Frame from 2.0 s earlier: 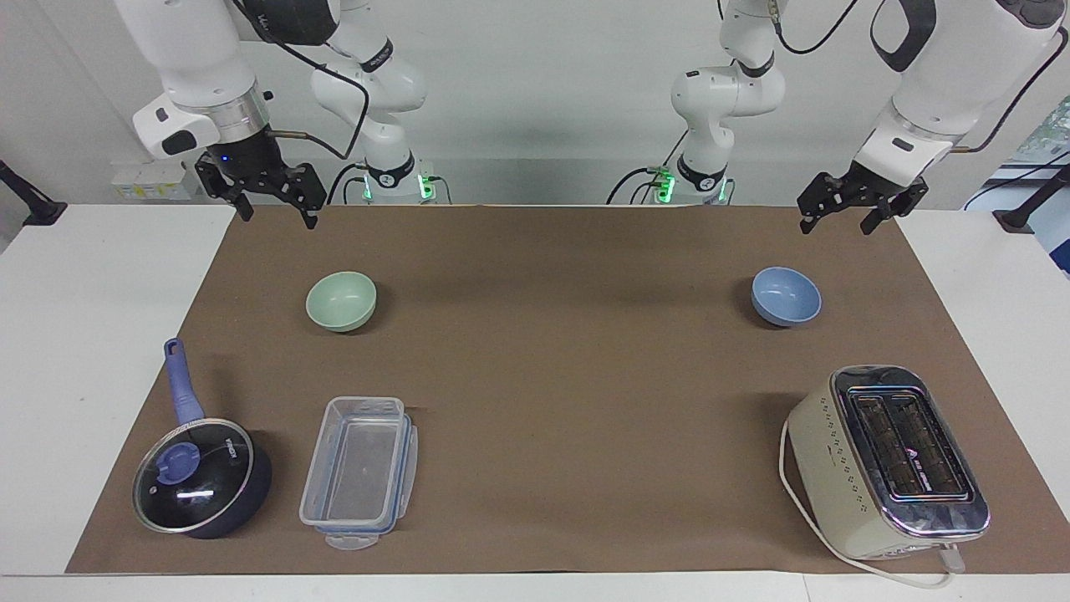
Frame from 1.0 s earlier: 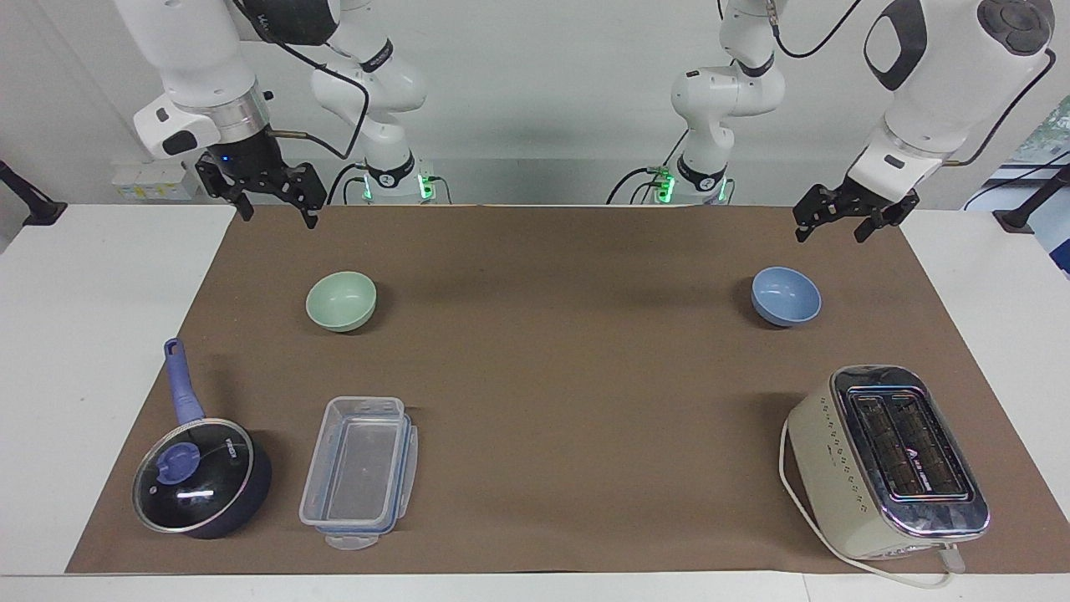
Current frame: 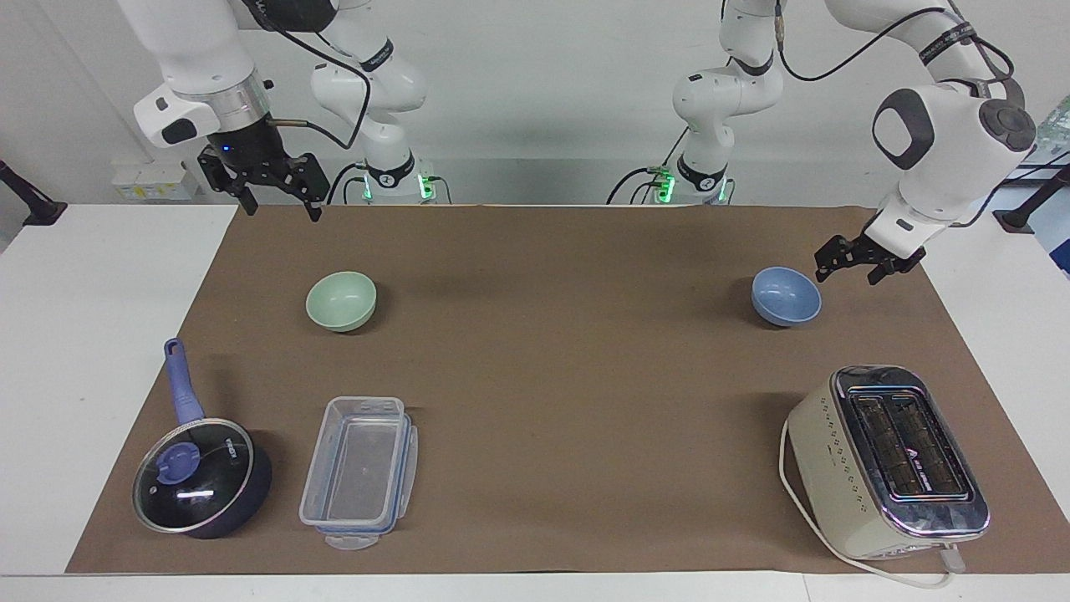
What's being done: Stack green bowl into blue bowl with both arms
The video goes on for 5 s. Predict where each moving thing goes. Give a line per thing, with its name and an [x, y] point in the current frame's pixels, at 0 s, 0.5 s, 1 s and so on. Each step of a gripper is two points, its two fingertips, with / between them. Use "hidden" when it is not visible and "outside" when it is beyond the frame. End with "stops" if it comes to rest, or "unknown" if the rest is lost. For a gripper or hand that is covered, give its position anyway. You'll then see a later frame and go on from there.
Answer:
blue bowl: [786, 296] [786, 296] [786, 296] [786, 296] [775, 294] [781, 290] [751, 277] [681, 274] [630, 279] [589, 281] [581, 284]
robot's left gripper: [822, 277]/[870, 279] [811, 289]/[855, 292] [789, 294]/[828, 296] [788, 299]/[805, 299] [797, 298]/[799, 298] [805, 287]/[808, 287] [783, 278]/[786, 278] [716, 276]/[719, 277] [637, 288]/[640, 288] [601, 285]/[608, 285] [608, 287]/[647, 288]

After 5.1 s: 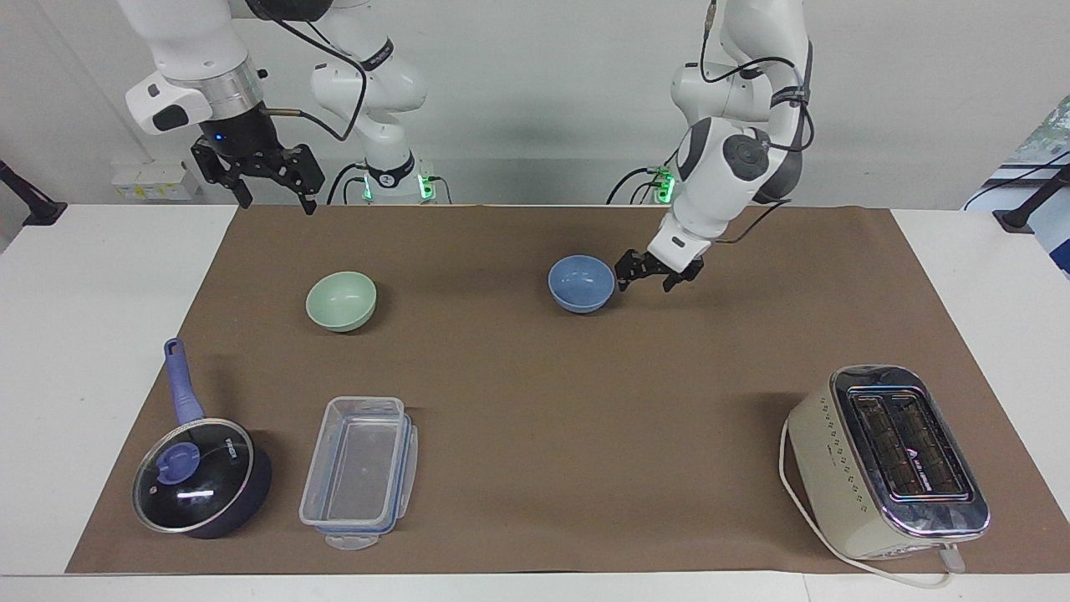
green bowl: [341, 301] [341, 301] [341, 301] [341, 301] [341, 301] [341, 301] [341, 303] [354, 298] [401, 285] [469, 269] [528, 261]
robot's left gripper: [620, 288]/[660, 289] [704, 288]/[749, 289] [785, 279]/[835, 278] [813, 245]/[868, 245] [813, 242]/[867, 242] [810, 241]/[864, 241] [817, 244]/[873, 244] stops
robot's right gripper: [250, 203]/[309, 209] [251, 215]/[308, 220] [258, 263]/[310, 264] [287, 287]/[332, 285] [283, 301]/[324, 298] [289, 306]/[323, 303] [309, 308]/[312, 308] [329, 300]/[332, 299] [405, 277]/[407, 277] [456, 265]/[458, 265] [494, 261]/[496, 261]

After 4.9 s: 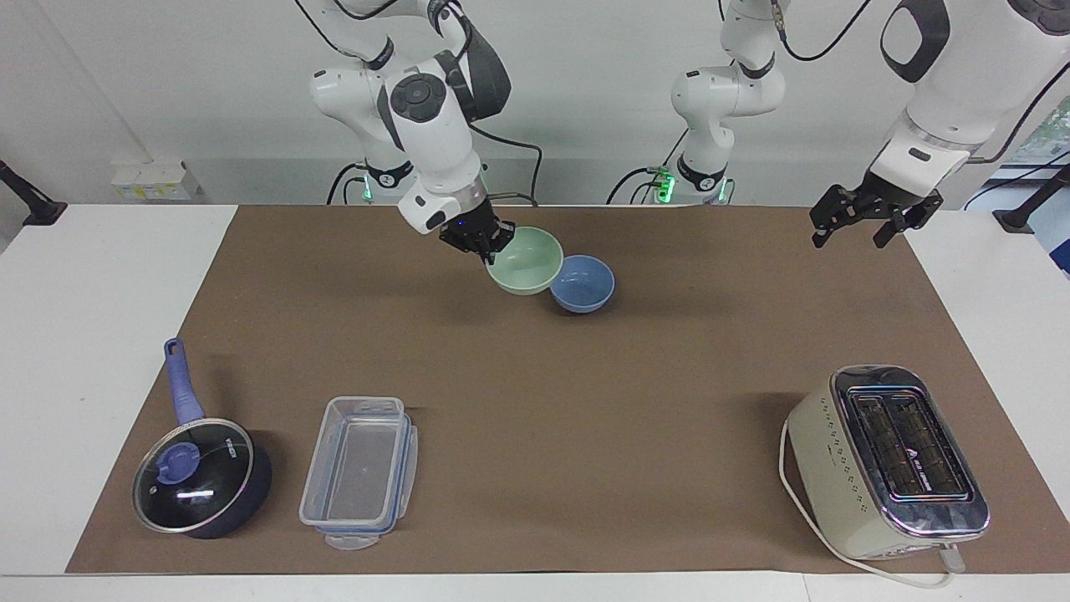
green bowl: [525, 261] [552, 263] [571, 269] [580, 271] stops
robot's right gripper: [489, 261]/[492, 261] [519, 264]/[521, 264] [536, 271]/[539, 271] [547, 274]/[549, 274] [545, 275]/[552, 275] [542, 276]/[562, 274] [498, 262]/[545, 259] [390, 255]/[439, 255] [306, 220]/[362, 225] [254, 195]/[316, 202] [264, 214]/[325, 218]

